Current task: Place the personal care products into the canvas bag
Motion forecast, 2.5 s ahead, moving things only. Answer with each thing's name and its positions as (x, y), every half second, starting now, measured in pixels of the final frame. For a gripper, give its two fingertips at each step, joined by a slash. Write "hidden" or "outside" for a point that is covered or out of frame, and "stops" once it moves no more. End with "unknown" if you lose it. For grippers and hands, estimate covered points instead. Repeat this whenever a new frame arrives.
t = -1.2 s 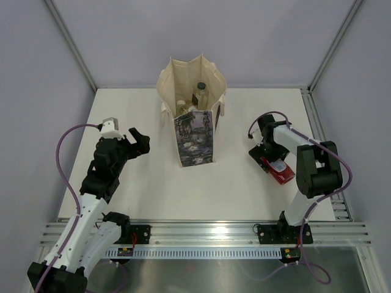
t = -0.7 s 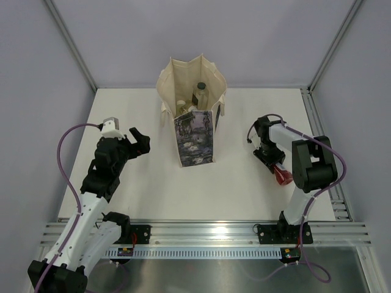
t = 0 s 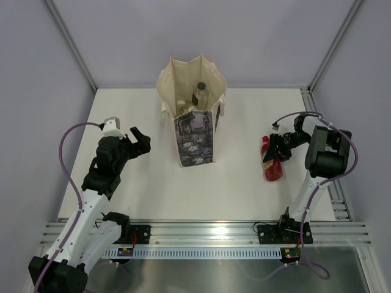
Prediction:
red soap bottle: (271, 160) (270, 126) (244, 79) (200, 65) (197, 89) (200, 103)
robot's right gripper: (264, 162)/(269, 164) (262, 130)/(265, 133) (247, 66)/(250, 66) (184, 68)/(188, 65) (191, 95)/(196, 91) (196, 96)/(208, 82)

